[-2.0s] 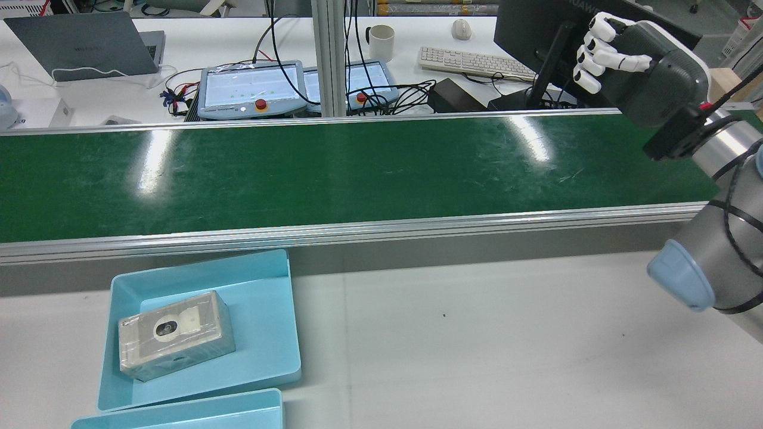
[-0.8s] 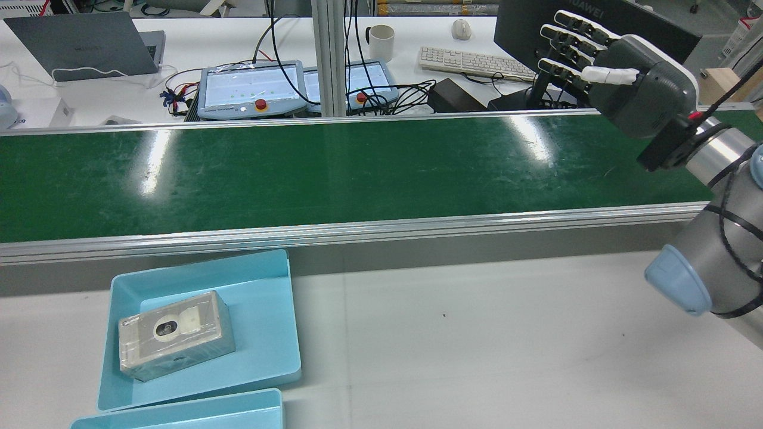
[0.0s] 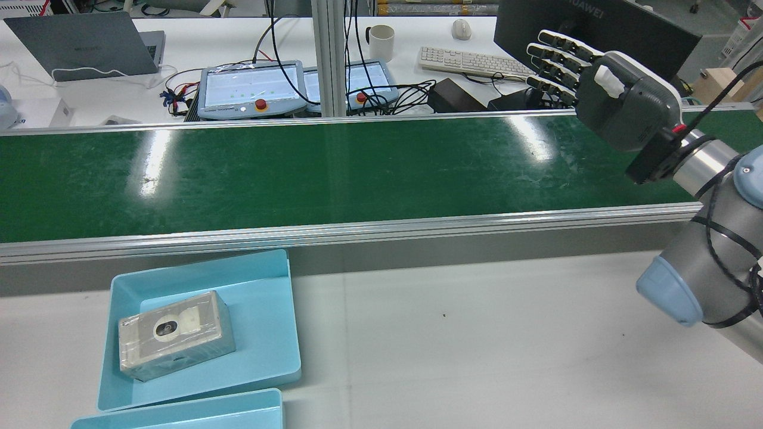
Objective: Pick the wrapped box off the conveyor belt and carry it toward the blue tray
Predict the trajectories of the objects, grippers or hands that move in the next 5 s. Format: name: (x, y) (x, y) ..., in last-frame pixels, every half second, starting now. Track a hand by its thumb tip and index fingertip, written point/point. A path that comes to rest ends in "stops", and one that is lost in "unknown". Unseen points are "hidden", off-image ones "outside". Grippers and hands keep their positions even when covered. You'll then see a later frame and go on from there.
white plastic-wrapped box: hidden hidden hidden hidden hidden (2, 185) (8, 180) (14, 174) (20, 170) (29, 167) (39, 165)
five-fingered robot hand: (597, 76)/(540, 35) (596, 83)/(533, 43) (588, 88)/(538, 48) (591, 88)/(542, 49) (602, 84)/(551, 46) (605, 83)/(553, 44) (608, 82)/(556, 43) (612, 81)/(559, 42) (614, 79)/(562, 40) (616, 77)/(565, 37) (617, 74)/(567, 35)

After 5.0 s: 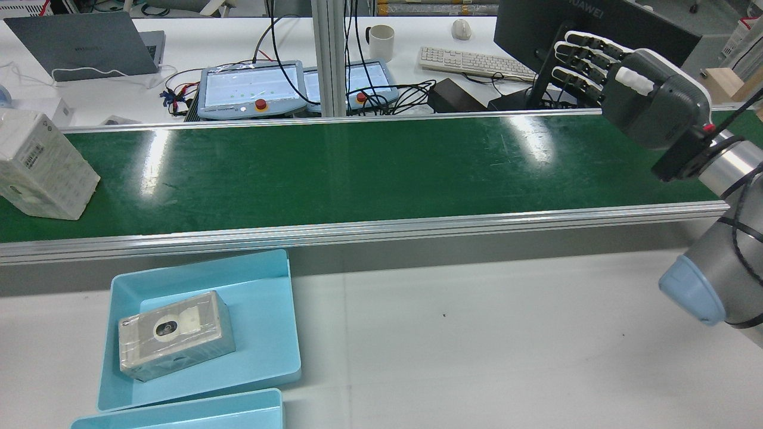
white plastic-wrapped box: (39, 164) (55, 163) (70, 162) (94, 161) (118, 160) (133, 159) (157, 157) (173, 156) (192, 155) (211, 155) (231, 154)
five-fingered robot hand: (618, 74)/(568, 35) (621, 72)/(570, 33) (621, 71)/(570, 33) (632, 65)/(574, 25) (641, 60)/(578, 18) (594, 73)/(550, 29) (527, 95)/(508, 46) (513, 105)/(496, 52) (510, 114)/(490, 54) (507, 121)/(484, 58) (502, 128)/(478, 63)

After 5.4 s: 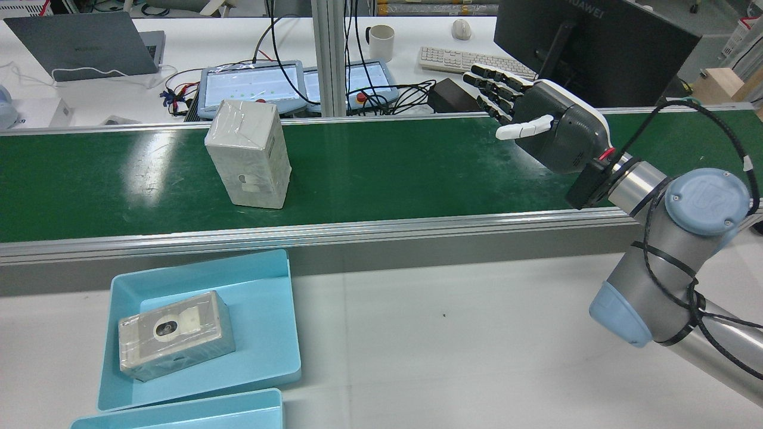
white plastic-wrapped box: (249, 154) (260, 153) (285, 152) (309, 151) (328, 150) (346, 149) (363, 149) (380, 148) (397, 147) (418, 146) (425, 137)
five-fingered robot hand: (497, 133)/(472, 68) (496, 133)/(471, 69) (500, 132)/(475, 70) (502, 131)/(477, 70) (502, 129)/(478, 69) (502, 127)/(479, 68) (496, 133)/(474, 73) (486, 143)/(466, 81) (472, 152)/(453, 88) (448, 156)/(429, 92) (443, 148)/(428, 78)

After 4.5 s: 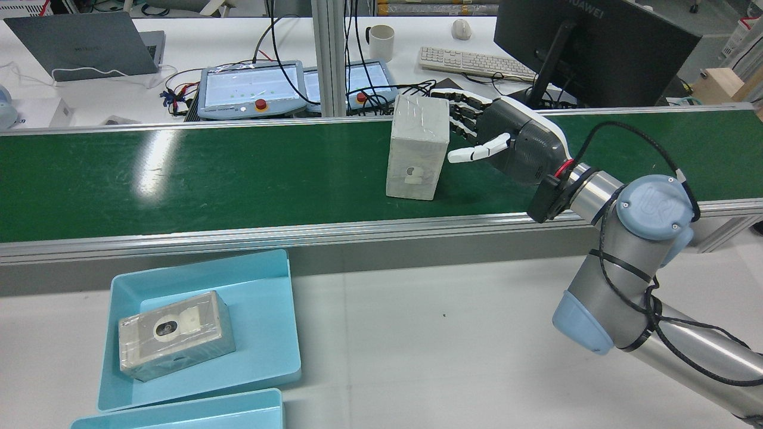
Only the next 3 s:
white plastic-wrapped box: (417, 147) (424, 138) (431, 129) (435, 123) (345, 191) (265, 249) (229, 273)
five-fingered robot hand: (448, 157)/(429, 93) (443, 148)/(428, 79) (439, 140)/(428, 66) (431, 133)/(424, 55) (338, 200)/(333, 124) (254, 258)/(249, 181) (216, 282)/(207, 204)

